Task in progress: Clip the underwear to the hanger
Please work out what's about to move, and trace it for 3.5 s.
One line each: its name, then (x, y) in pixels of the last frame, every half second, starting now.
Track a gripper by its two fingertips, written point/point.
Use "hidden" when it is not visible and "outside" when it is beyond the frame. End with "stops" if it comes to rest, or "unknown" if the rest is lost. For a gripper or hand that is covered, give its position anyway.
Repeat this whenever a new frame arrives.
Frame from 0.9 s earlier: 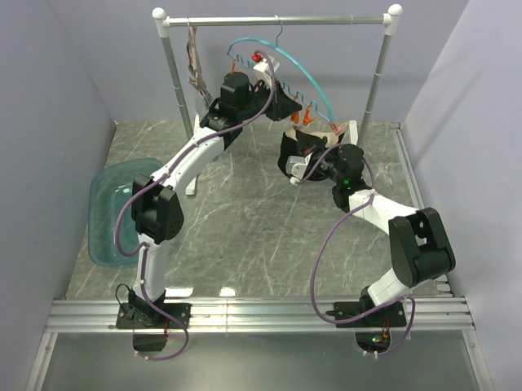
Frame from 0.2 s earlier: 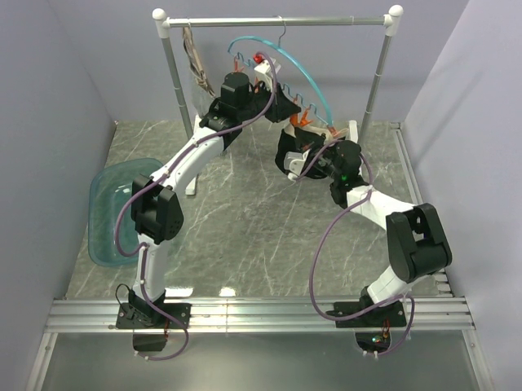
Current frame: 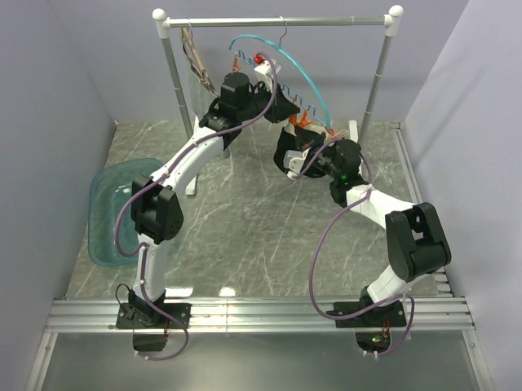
black underwear with beige waistband: (307, 151) (307, 150) (306, 150) (303, 150) (303, 150) (302, 151) (298, 149) (281, 137)
blue clip hanger: (283, 78) (282, 78) (281, 77) (280, 76) (283, 75) (280, 74) (277, 73) (269, 66)
robot's left gripper: (298, 109)/(299, 110) (297, 109)/(298, 110) (295, 108)/(297, 109) (292, 106)/(300, 110) (287, 91)/(305, 102) (275, 121)/(293, 132) (262, 138)/(281, 153) (247, 148)/(269, 163)
robot's right gripper: (294, 127)/(294, 127) (294, 125)/(294, 125) (295, 122)/(295, 122) (295, 123)/(295, 123) (296, 120)/(296, 120) (296, 122)/(296, 122) (292, 137)/(298, 122) (290, 157)/(301, 130)

